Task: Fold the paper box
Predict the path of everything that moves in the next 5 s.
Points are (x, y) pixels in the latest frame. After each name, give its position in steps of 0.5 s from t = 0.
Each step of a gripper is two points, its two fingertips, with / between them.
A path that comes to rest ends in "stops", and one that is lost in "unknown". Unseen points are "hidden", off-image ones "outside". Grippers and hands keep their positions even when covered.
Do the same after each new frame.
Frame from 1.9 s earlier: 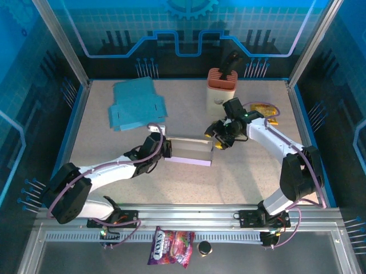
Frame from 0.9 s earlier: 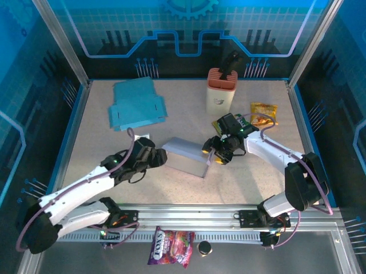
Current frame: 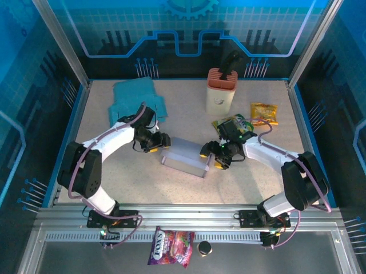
robot's left gripper: (157, 149)/(169, 146) (159, 156)/(168, 154) (161, 157)/(167, 155) (163, 158)/(168, 157) (164, 162)/(168, 161) (165, 162)/(168, 161) (165, 161)/(168, 160) (164, 156)/(170, 153) (167, 157)/(171, 156) (167, 159)/(171, 158) (167, 159)/(169, 158)

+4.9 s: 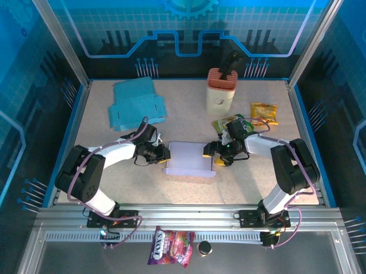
lavender paper box: (190, 159) (188, 156) (188, 154) (186, 152) (187, 152) (191, 159) (198, 162) (205, 161) (206, 157) (204, 158) (203, 158)
robot's left gripper: (168, 159)/(170, 159) (166, 159)/(167, 158) (165, 159)/(166, 158) (164, 159)/(165, 158) (158, 146)/(164, 145) (177, 153)/(182, 169) (180, 157)/(181, 174) (185, 156)/(186, 166) (190, 154)/(191, 161) (189, 155)/(190, 162) (188, 156)/(189, 163)
robot's right gripper: (204, 156)/(215, 162) (201, 153)/(211, 160) (198, 150)/(206, 157) (194, 145)/(198, 150) (196, 147)/(199, 151) (204, 155)/(205, 161) (209, 158)/(209, 165) (213, 160)/(214, 169) (228, 142)/(229, 156) (234, 149)/(239, 159) (220, 149)/(225, 159)

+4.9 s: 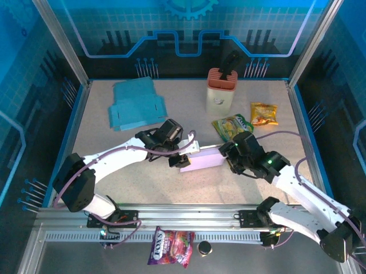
robot's right gripper: (222, 151)/(227, 161) (219, 152)/(222, 159) (219, 149)/(225, 157) (224, 138)/(233, 140) (220, 143)/(229, 144) (220, 149)/(228, 149) (224, 152)/(228, 151) (226, 151)/(228, 151) stops

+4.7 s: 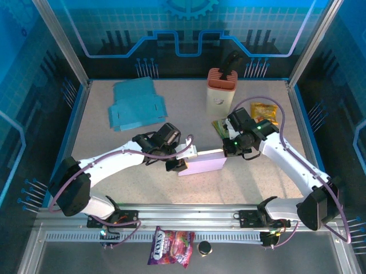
robot's left gripper: (185, 160)/(186, 166) (185, 161)/(186, 167) (183, 157)/(186, 167) (173, 148)/(181, 159) (168, 155)/(172, 157) (172, 159)/(176, 162) (172, 159)/(175, 161) (172, 158)/(174, 160) (174, 158)/(174, 158) stops

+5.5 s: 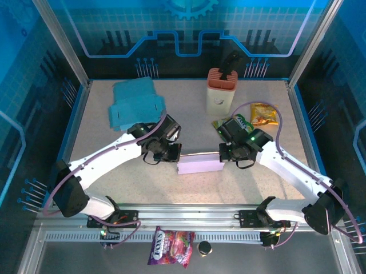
robot's right gripper: (226, 155)/(227, 155) (226, 156)/(227, 156) (226, 156)/(227, 156) (224, 157)/(234, 161) (224, 148)/(228, 161) (224, 153)/(225, 163) (224, 154)/(225, 161) (224, 156)/(225, 162) (224, 156)/(226, 162) (225, 158)/(226, 163) (225, 160)/(228, 166)

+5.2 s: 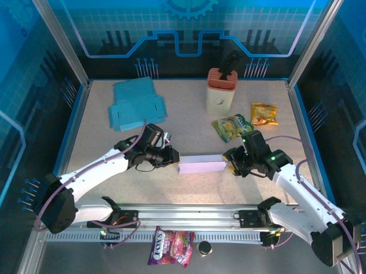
lavender paper box: (202, 164) (203, 168) (204, 173) (204, 174) (206, 173) (219, 167) (235, 162) (242, 162) stops
robot's left gripper: (177, 162)/(179, 161) (178, 165)/(181, 165) (174, 182)/(177, 182) (176, 172)/(183, 170) (181, 174)/(186, 173) (197, 173)/(201, 171) (223, 171)/(226, 170) (220, 165)/(226, 164) (172, 127)/(176, 124) (134, 118)/(137, 115) (138, 128)/(141, 126)
robot's right gripper: (225, 158)/(229, 166) (227, 152)/(233, 161) (229, 168)/(235, 177) (228, 174)/(236, 181) (224, 175)/(232, 181) (235, 158)/(243, 164) (259, 146)/(266, 153) (264, 142)/(272, 151) (240, 136)/(249, 142) (205, 147)/(214, 151) (201, 145)/(209, 150)

